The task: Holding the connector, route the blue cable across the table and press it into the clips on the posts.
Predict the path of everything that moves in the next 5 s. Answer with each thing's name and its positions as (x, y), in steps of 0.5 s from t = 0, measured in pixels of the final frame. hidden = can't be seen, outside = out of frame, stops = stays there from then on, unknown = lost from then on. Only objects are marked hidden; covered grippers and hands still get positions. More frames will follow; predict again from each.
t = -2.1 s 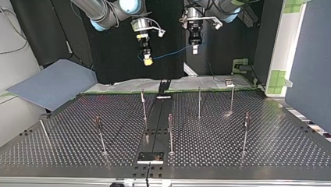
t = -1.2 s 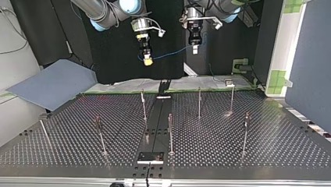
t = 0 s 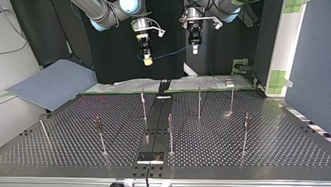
blue cable with connector: (192, 47) (193, 47) (193, 46) (194, 45) (195, 46) (198, 48) (204, 57) (210, 65) (221, 74) (233, 82) (241, 90)
robot's left gripper: (195, 53) (196, 53) (197, 52) (197, 52) (197, 52) (202, 53) (209, 65) (219, 70) (231, 79) (250, 91) (251, 97)
robot's right gripper: (149, 62) (149, 62) (149, 62) (149, 57) (148, 52) (152, 62) (161, 74) (168, 83) (178, 87) (184, 93) (190, 98)

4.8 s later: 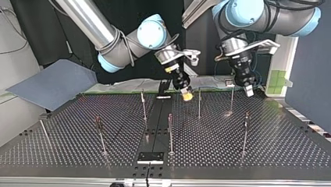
blue cable with connector: (239, 87) (244, 93) (248, 99) (251, 104) (252, 108) (252, 109) (250, 108) (245, 104) (241, 102) (242, 103) (245, 102)
robot's left gripper: (251, 95) (254, 102) (260, 111) (265, 120) (267, 129) (268, 131) (265, 125) (261, 114) (257, 106) (245, 101) (234, 105)
robot's right gripper: (188, 94) (192, 104) (196, 114) (202, 122) (202, 130) (199, 129) (194, 127) (193, 125) (192, 124) stops

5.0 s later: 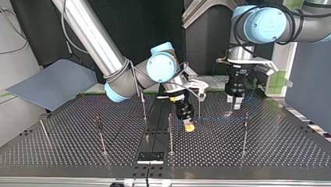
blue cable with connector: (245, 102) (245, 104) (247, 107) (249, 108) (249, 108) (247, 107) (242, 104) (240, 103) (240, 103) stops
robot's left gripper: (234, 105) (230, 116) (226, 122) (227, 123) (228, 119) (224, 109) (219, 94) (217, 92) (217, 93) (214, 92) (213, 91)
robot's right gripper: (191, 124) (190, 124) (190, 124) (190, 124) (190, 124) (188, 117) (184, 103) (182, 95) (178, 93) (175, 92) (175, 91)

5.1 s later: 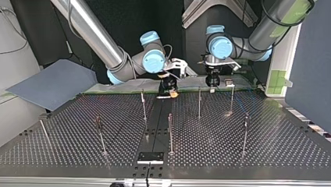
blue cable with connector: (238, 102) (238, 102) (237, 102) (236, 101) (235, 101) (235, 100) (234, 98) (234, 95) stops
robot's left gripper: (213, 92) (216, 94) (217, 99) (219, 105) (219, 105) (216, 102) (213, 96) (211, 88) (206, 85) (193, 86) (189, 88)
robot's right gripper: (174, 91) (174, 92) (175, 94) (169, 97) (165, 99) (164, 99) (161, 100) (161, 100) (161, 100) (160, 100) (158, 101)

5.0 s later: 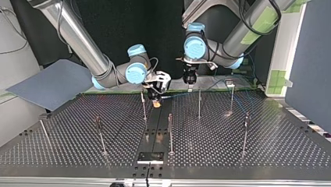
blue cable with connector: (232, 93) (231, 95) (231, 96) (231, 97) (230, 97) (229, 98) (227, 98) (226, 99) (224, 100) (224, 97) (223, 95)
robot's left gripper: (189, 88) (184, 95) (182, 96) (181, 100) (182, 100) (183, 99) (182, 100) (182, 104) (184, 107) (185, 112) (185, 114)
robot's right gripper: (158, 101) (157, 102) (157, 101) (157, 101) (157, 101) (154, 103) (148, 107) (143, 105) (136, 109) (137, 109) (136, 112)

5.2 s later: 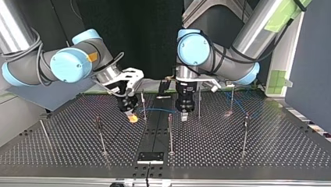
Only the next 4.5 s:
blue cable with connector: (223, 95) (221, 100) (218, 105) (217, 106) (216, 104) (215, 98) (214, 97) (212, 96) (210, 96) (209, 96)
robot's left gripper: (185, 119) (187, 130) (191, 136) (191, 135) (192, 134) (187, 118) (179, 111) (163, 108) (150, 110) (151, 115)
robot's right gripper: (136, 114) (134, 120) (126, 128) (124, 129) (124, 129) (124, 129) (123, 129) (118, 129) stops

